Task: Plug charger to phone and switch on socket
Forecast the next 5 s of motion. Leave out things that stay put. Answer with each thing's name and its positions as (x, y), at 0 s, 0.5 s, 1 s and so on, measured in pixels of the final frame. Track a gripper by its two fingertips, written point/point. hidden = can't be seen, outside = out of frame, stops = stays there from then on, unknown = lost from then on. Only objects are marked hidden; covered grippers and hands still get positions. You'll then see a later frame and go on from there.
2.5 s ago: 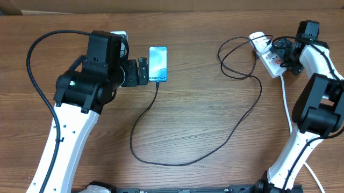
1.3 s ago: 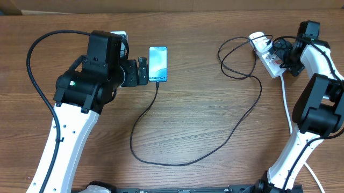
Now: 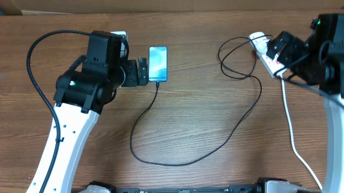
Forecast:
robot's right gripper: (269, 48)/(297, 65) (267, 82)/(300, 95) (269, 88)/(302, 101) (268, 84)/(301, 97) (258, 84)/(289, 90) (256, 91)/(286, 93) (254, 100)/(283, 99) (251, 104)/(279, 102) (249, 107)/(277, 107) stops

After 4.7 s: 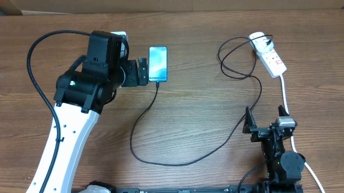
robot's left gripper: (113, 69)/(144, 68) (113, 69)/(144, 68) (113, 69)/(144, 68) (113, 69)/(144, 68) (113, 69)/(144, 68) (113, 71)/(144, 69) (111, 77)/(142, 76) (104, 79)/(135, 78) (95, 94)/(125, 91) (96, 105)/(125, 105) (94, 108)/(124, 109)

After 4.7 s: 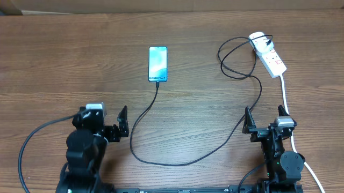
robot's left gripper: (94, 108)/(124, 108) (95, 109)/(125, 110) (94, 110)/(123, 112) (96, 110)/(125, 112) (96, 112)/(124, 114) (90, 114)/(119, 113) stops

